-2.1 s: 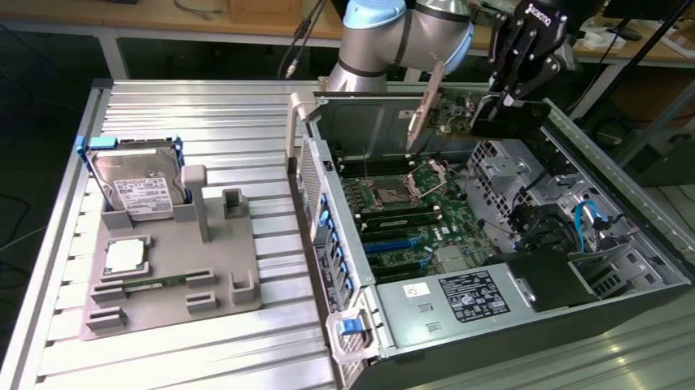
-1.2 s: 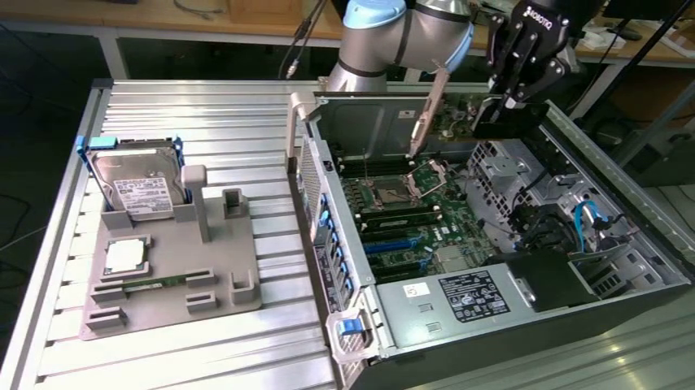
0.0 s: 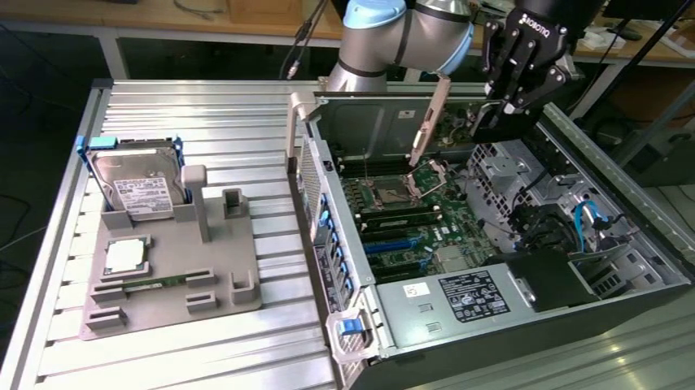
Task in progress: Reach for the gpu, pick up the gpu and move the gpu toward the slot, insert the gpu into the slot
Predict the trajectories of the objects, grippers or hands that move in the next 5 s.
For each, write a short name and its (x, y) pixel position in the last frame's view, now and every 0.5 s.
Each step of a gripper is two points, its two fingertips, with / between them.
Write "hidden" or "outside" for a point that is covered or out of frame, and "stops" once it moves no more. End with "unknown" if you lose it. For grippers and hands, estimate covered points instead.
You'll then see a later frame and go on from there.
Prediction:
graphics card (GPU): (480, 120) (477, 124) (475, 129) (472, 135) (469, 141) (466, 145) (464, 150) (461, 155) (457, 159) (453, 163) (449, 167)
gripper: (488, 115)/(496, 124) (485, 119)/(493, 128) (483, 124)/(491, 133) (481, 130)/(488, 139) (478, 137)/(485, 146) (475, 142)/(482, 151) (472, 147)/(479, 156) (470, 150)/(477, 159) (467, 155)/(473, 164) (458, 159)/(464, 168) (455, 163)/(461, 171)

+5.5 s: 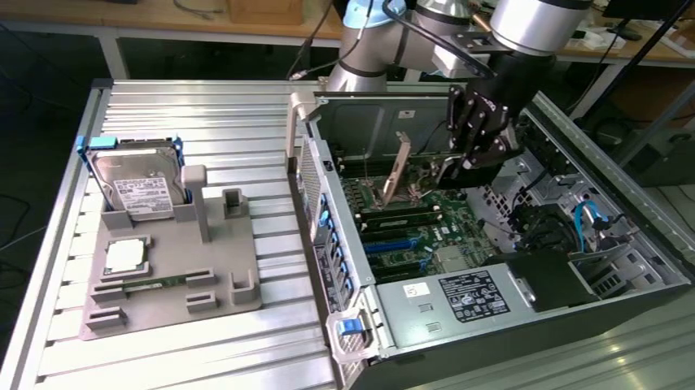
graphics card (GPU): (445, 171) (442, 175) (438, 178) (435, 182) (431, 185) (428, 189) (425, 192) (423, 194) (421, 197) (417, 199) (412, 203)
gripper: (453, 166)/(458, 175) (449, 170)/(455, 179) (447, 174)/(452, 183) (444, 177)/(449, 186) (441, 181)/(446, 190) (438, 185)/(442, 194) (435, 190)/(439, 199) (434, 191)/(438, 200) (429, 193)/(433, 202) (421, 196)/(425, 205) (419, 200)/(423, 209)

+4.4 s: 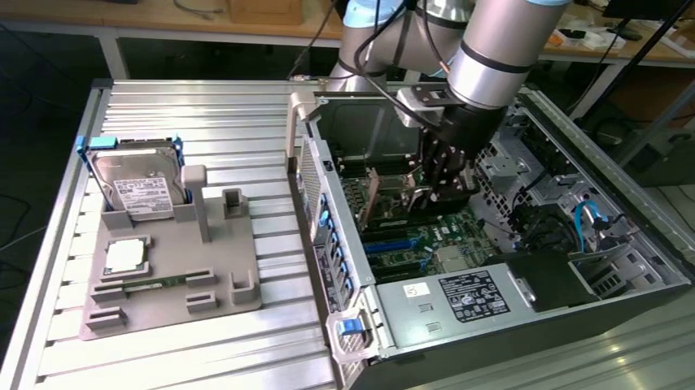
graphics card (GPU): (418, 198) (413, 203) (411, 205) (410, 208) (409, 210) (408, 212) (406, 214) (404, 217) (402, 219) stops
gripper: (423, 196)/(427, 205) (419, 199)/(423, 208) (419, 203)/(423, 212) (417, 205)/(421, 214) (416, 208)/(421, 218) (416, 211)/(420, 220) (414, 213)/(418, 222) (412, 215)/(416, 224) stops

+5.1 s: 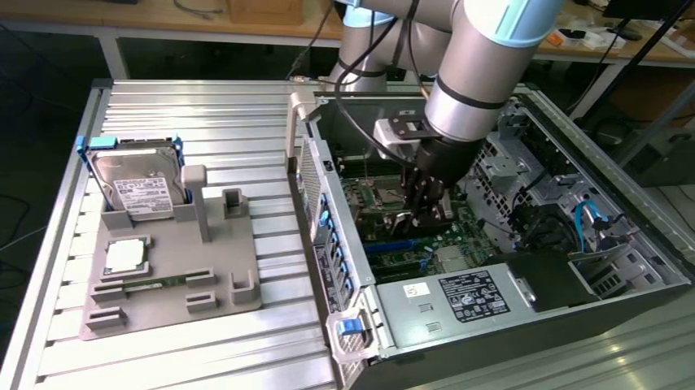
gripper: (408, 218)/(412, 228) (407, 220)/(411, 230) (405, 222)/(409, 231) (402, 222)/(406, 232) (401, 224)/(404, 233) (399, 225)/(403, 234) stops

